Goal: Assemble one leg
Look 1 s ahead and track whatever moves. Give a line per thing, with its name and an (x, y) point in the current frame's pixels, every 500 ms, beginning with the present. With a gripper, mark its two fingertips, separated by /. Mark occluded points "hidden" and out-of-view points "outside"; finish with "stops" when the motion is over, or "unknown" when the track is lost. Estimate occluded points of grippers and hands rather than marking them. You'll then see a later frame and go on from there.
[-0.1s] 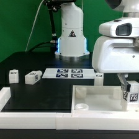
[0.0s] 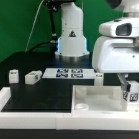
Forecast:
white table leg with tags: (131, 97) (131, 98) (122, 96)
white square tabletop: (105, 102) (105, 101) (97, 98)
gripper: (128, 90)/outside (125, 90)/(138, 92) (117, 87)/(128, 92)

